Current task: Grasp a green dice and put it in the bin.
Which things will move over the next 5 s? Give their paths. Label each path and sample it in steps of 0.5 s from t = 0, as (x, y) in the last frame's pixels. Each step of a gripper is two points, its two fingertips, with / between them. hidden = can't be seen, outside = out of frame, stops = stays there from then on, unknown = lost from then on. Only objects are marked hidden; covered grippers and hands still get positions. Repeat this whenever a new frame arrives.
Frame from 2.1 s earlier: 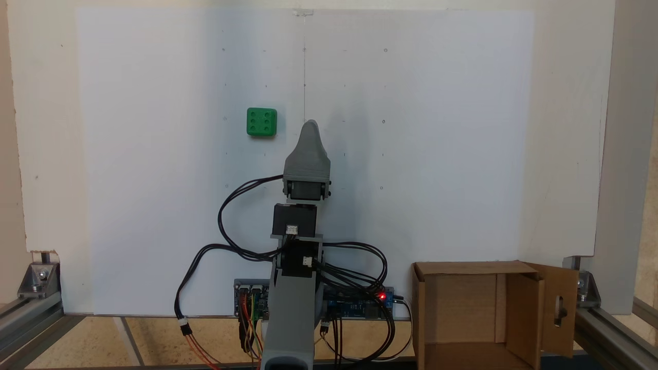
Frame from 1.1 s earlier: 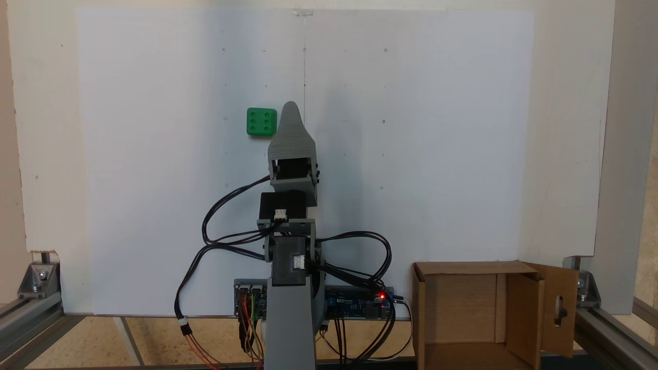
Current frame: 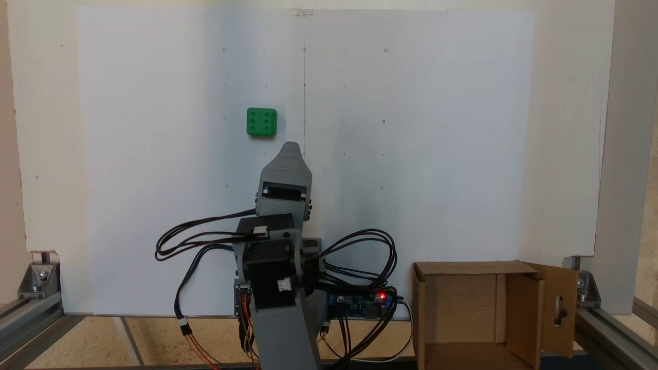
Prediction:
gripper: (292, 144)/(284, 186) (273, 128)/(265, 171) (253, 114)/(247, 158) (256, 106)/(248, 149) (256, 100)/(249, 143) (253, 94)/(245, 137) (253, 94)/(247, 136) (257, 100)/(250, 140) (260, 99)/(252, 138) (264, 99)/(256, 138) (266, 99)/(258, 137)

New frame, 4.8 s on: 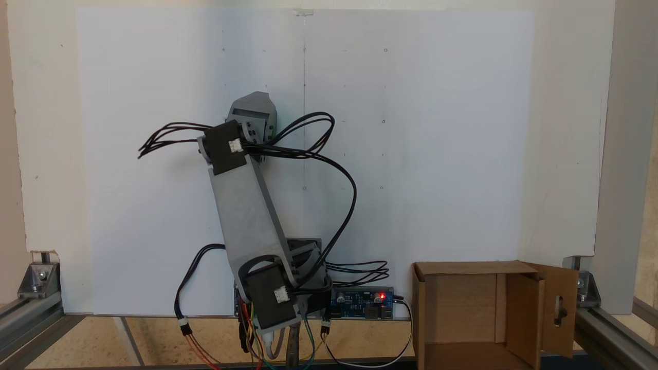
gripper: (265, 99)/(258, 138) (267, 100)/(261, 138) (269, 99)/(263, 138) (271, 97)/(265, 135) (272, 99)/(266, 134) (271, 99)/(266, 134) (270, 104)/(265, 134) (270, 113)/(266, 133) (275, 113)/(270, 133) (321, 130)/(308, 150) (405, 161)/(386, 177)

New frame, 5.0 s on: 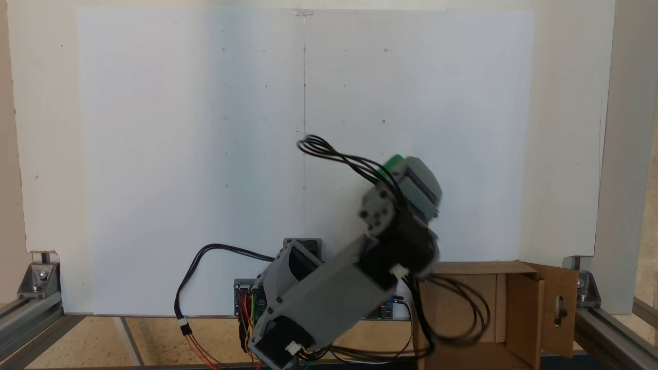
green dice: (395, 172) (475, 275) (485, 300) (484, 312) stops
gripper: (405, 161)/(386, 177) (499, 272)/(475, 275) (516, 318)/(493, 318) (527, 322)/(486, 321) (579, 308)/(521, 294) (431, 74)/(396, 110) (340, 74)/(326, 110) (324, 89)/(316, 109) (321, 100)/(314, 108) (318, 111)/(311, 116) (314, 124)/(308, 120)

